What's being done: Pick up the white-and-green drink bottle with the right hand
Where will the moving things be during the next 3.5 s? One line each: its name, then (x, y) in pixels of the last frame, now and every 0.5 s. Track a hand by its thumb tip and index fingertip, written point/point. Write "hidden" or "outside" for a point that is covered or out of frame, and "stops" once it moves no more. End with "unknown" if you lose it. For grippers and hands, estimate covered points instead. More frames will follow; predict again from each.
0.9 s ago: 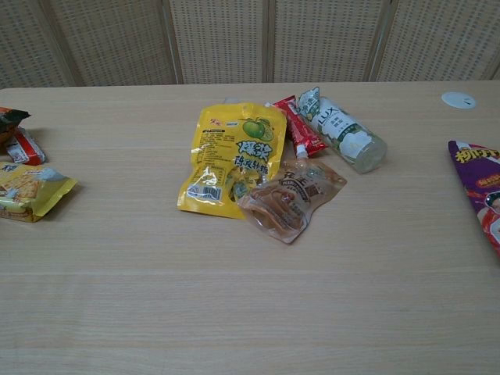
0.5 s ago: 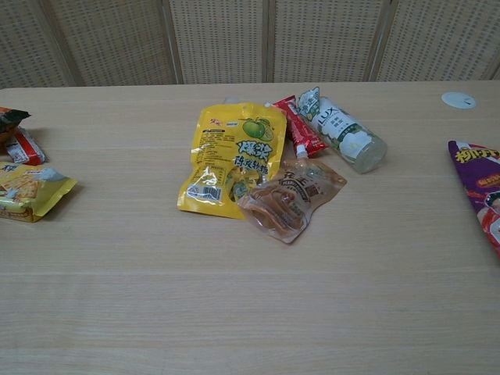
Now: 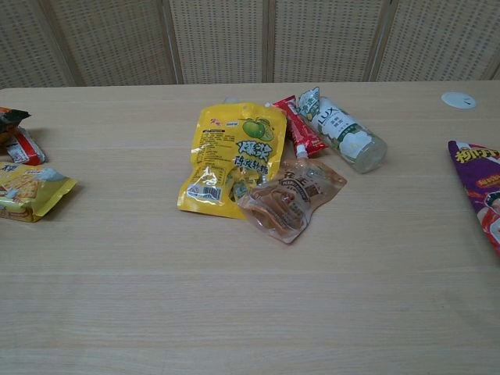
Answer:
white-and-green LUX bottle: (345, 132) (345, 132) (345, 132) (345, 132) (345, 132) (345, 130) (340, 130) (342, 94)
right five-fingered robot hand: outside (390, 138)/(412, 83) (371, 142)/(397, 92) (345, 148)/(375, 105) (331, 157)/(363, 119) (332, 156)/(365, 124) (328, 145)/(365, 120) (332, 112)/(370, 88)

